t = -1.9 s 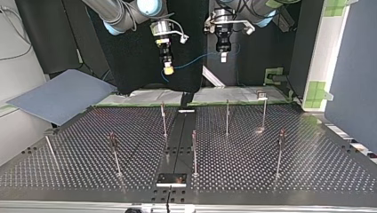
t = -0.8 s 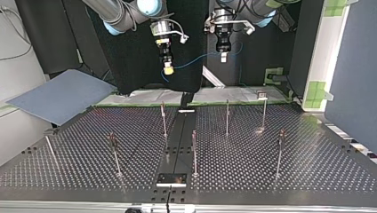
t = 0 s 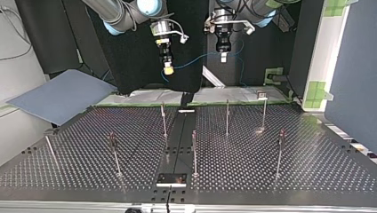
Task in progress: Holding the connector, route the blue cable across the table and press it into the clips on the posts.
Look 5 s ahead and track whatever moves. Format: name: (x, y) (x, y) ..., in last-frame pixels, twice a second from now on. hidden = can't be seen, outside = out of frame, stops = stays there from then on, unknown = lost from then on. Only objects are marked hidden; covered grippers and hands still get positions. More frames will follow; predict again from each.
blue cable: (216, 54) (215, 54) (215, 54) (215, 54) (215, 54) (215, 54) (214, 56) (213, 56) (219, 56) (231, 63) (240, 67)
robot's left gripper: (222, 60) (222, 60) (222, 60) (222, 60) (222, 61) (222, 61) (224, 62) (224, 60) (232, 64) (245, 75) (262, 76)
robot's right gripper: (170, 70) (170, 70) (170, 70) (170, 70) (170, 70) (170, 70) (167, 71) (167, 61) (176, 68) (187, 80) (197, 90)

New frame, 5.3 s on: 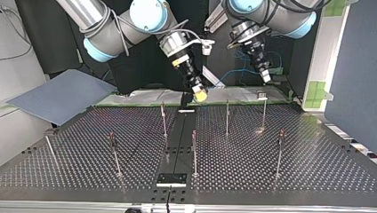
blue cable: (245, 70) (253, 84) (258, 89) (263, 95) (267, 105) (272, 115) (277, 121) (281, 125) (279, 130) (276, 131) (274, 130)
robot's left gripper: (266, 79) (276, 91) (292, 98) (298, 103) (294, 115) (288, 119) (293, 124) (308, 137) (299, 141) (296, 148) (294, 150)
robot's right gripper: (202, 94) (209, 99) (213, 106) (221, 115) (230, 125) (242, 133) (244, 129) (241, 131) (234, 136) (231, 138) (224, 141)

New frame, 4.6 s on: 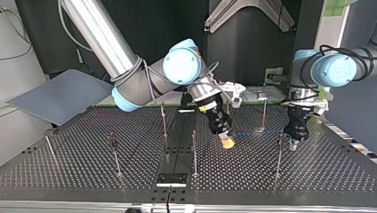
blue cable: (275, 131) (273, 130) (274, 133) (282, 137) (279, 134) (274, 132) (268, 132) (266, 132) (265, 132) stops
robot's left gripper: (294, 148) (295, 151) (302, 154) (322, 152) (320, 146) (313, 130) (294, 116) (287, 109) (271, 117) (263, 126) (262, 135)
robot's right gripper: (230, 138) (222, 141) (213, 145) (216, 145) (218, 147) (221, 145) (219, 143) (217, 143) stops

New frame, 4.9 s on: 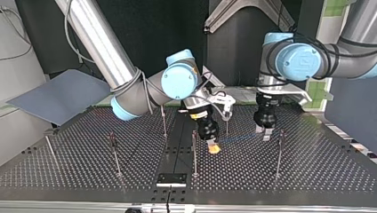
blue cable: (263, 133) (262, 134) (262, 136) (261, 132) (257, 117) (252, 105) (246, 101) (243, 99) (243, 99) (243, 103) (242, 109)
robot's left gripper: (262, 134) (262, 145) (265, 146) (266, 137) (260, 121) (254, 105) (245, 103) (239, 101) (239, 101) (242, 107) (242, 113)
robot's right gripper: (216, 143) (216, 144) (216, 143) (217, 142) (215, 136) (212, 121) (205, 111) (204, 104) (202, 104) (201, 107) (196, 111)

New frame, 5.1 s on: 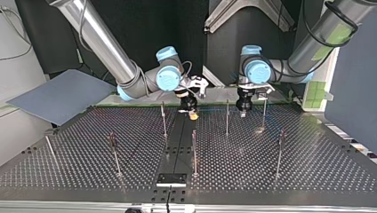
blue cable: (242, 111) (243, 115) (243, 116) (242, 112) (241, 104) (237, 103) stops
robot's left gripper: (243, 116) (248, 128) (249, 124) (248, 113) (240, 103) (230, 101) (217, 98) (211, 104) (209, 111) (207, 112) (208, 107)
robot's right gripper: (195, 113) (191, 118) (189, 118) (187, 117) (187, 114) (187, 114) (185, 115) stops

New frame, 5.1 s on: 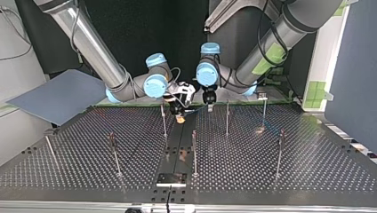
blue cable: (236, 105) (236, 105) (236, 105) (233, 106) (230, 106) (227, 108) (222, 116) (221, 118) (221, 122) (221, 128) (221, 134)
robot's left gripper: (208, 107) (206, 110) (211, 114) (214, 115) (214, 117) (216, 123) (215, 130) (209, 135) (216, 139) (220, 148) (218, 155)
robot's right gripper: (182, 116) (183, 116) (183, 117) (180, 123) (172, 124) (161, 129) (152, 133) (156, 132) (156, 131) (153, 133) (145, 137)

